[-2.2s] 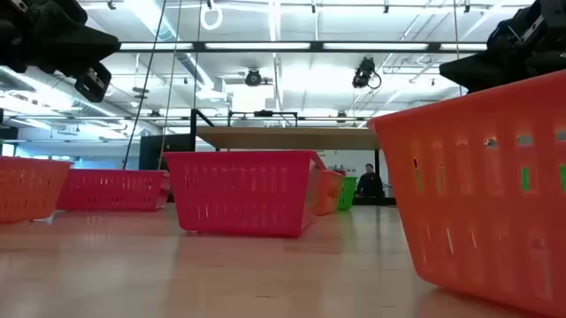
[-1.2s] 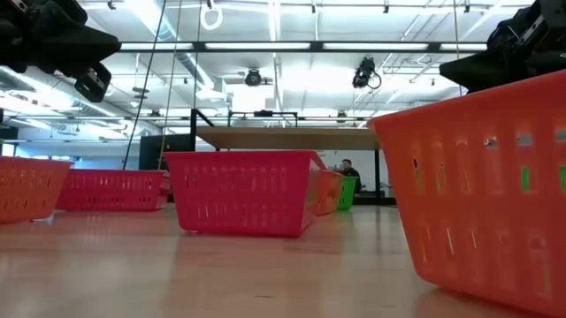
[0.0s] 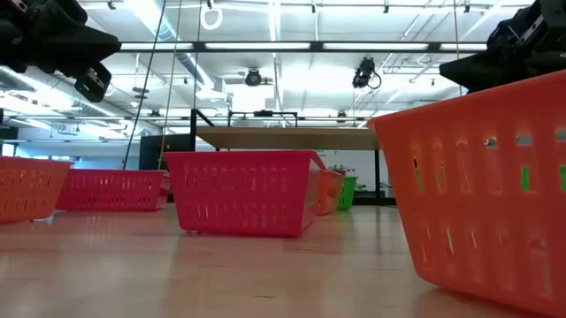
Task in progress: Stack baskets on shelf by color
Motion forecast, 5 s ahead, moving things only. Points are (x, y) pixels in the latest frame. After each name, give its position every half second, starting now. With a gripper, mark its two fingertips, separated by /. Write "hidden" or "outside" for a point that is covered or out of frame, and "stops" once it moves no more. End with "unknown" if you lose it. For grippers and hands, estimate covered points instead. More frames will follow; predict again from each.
robot's left gripper: (119, 46)/(116, 42) (128, 16)/(126, 13) outside outside outside outside outside outside outside outside outside
robot's right gripper: (438, 71)/(437, 72) (438, 71)/(437, 72) (438, 70)/(437, 71) outside outside outside outside (334, 53)/(334, 60) (432, 77)/(436, 93) (537, 107)/(535, 117) outside

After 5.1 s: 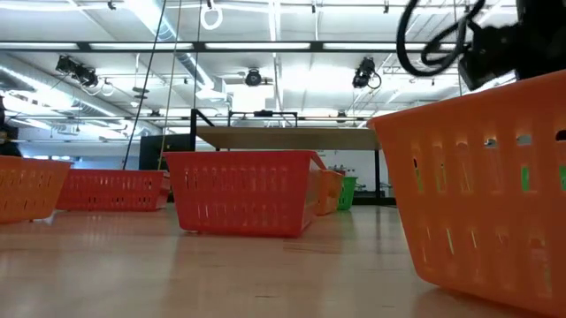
green plastic basket: (495, 194) (495, 187) (419, 116) (349, 108) (309, 141) (308, 142) (308, 142) (308, 142) (304, 115) (325, 55) (362, 69)
robot's right gripper: outside (554, 197)/(546, 196) (504, 127)/(503, 127) (386, 32)/(386, 32) (368, 42)/(368, 43) (347, 20)/(342, 34) (328, 78)/(321, 94) (317, 104)/(312, 117) (314, 87)/(313, 89) outside (359, 48)/(359, 48)

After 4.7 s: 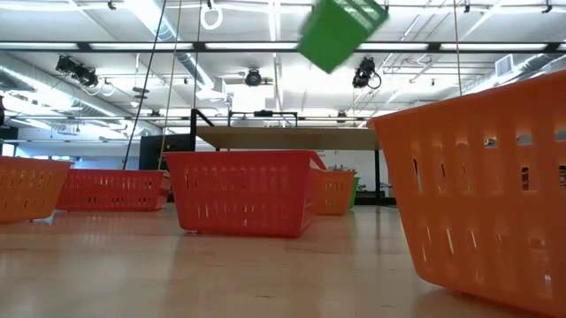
green plastic basket: (341, 26) (369, 89) (368, 112) (352, 114) (354, 113) (354, 113) (355, 113) (360, 114) (365, 116) (362, 116) (358, 116)
robot's right gripper: outside (346, 62)/(346, 63) (345, 92)/(345, 92) (345, 93)/(346, 95) (370, 84)/(370, 86) (356, 90)/(354, 92) (349, 121)/(346, 122) (366, 135)/(365, 137) (366, 137)/(369, 139) (360, 133)/(362, 135) (363, 118)/(363, 120)

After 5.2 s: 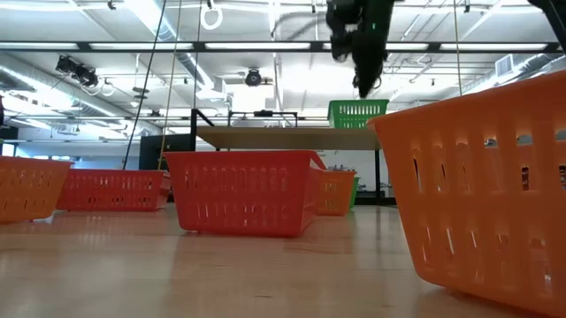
red plastic basket: (244, 193) (244, 193) (244, 193) (244, 193) (244, 193) (263, 145) (311, 25) (300, 66) (292, 101) (295, 106) (298, 110)
robot's left gripper: outside (121, 88)/(118, 83) (217, 15)/outside (233, 72)/(212, 26) (234, 167)/(217, 159) (212, 183)/(205, 182) outside (285, 46)/(285, 46) (288, 97)/(288, 97) (302, 102)/(302, 102) (292, 108)/(292, 108)
robot's right gripper: (360, 94)/(361, 97) (352, 1)/(352, 8) outside outside outside outside outside outside outside stops

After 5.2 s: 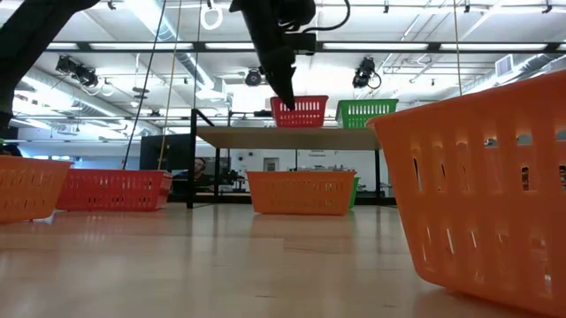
orange plastic basket: (302, 193) (302, 193) (302, 193) (302, 193) (302, 193) (302, 193) (302, 193) (302, 193) (302, 193) (302, 193) (310, 159)
robot's left gripper: (293, 108)/(293, 108) (299, 105)/(299, 105) (299, 104)/(300, 104) (291, 60)/(293, 59) (306, 56)/(301, 50) (303, 155)/(298, 153) (311, 176)/(307, 176) (306, 170)/(305, 170) (311, 157)/(310, 159) (299, 200)/(296, 204) (301, 142)/(301, 142)

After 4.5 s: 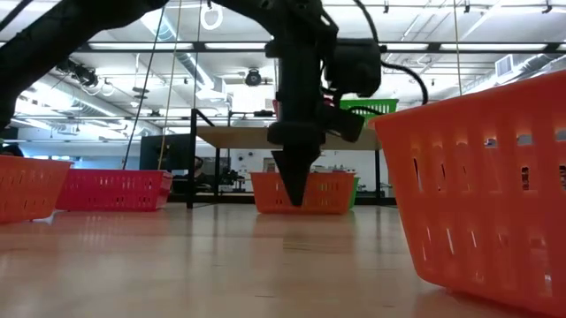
orange plastic basket: (302, 193) (310, 159) (307, 52) (295, 9) (294, 8) (287, 0) (286, 3) (285, 5) (286, 14) (286, 31) (282, 32)
robot's left gripper: (299, 200)/(296, 204) (301, 142)/(301, 142) (293, 23)/(292, 22) outside outside outside outside outside outside outside outside
robot's right gripper: outside outside outside outside outside outside outside outside outside (289, 7)/(289, 8) (286, 4)/(286, 5)

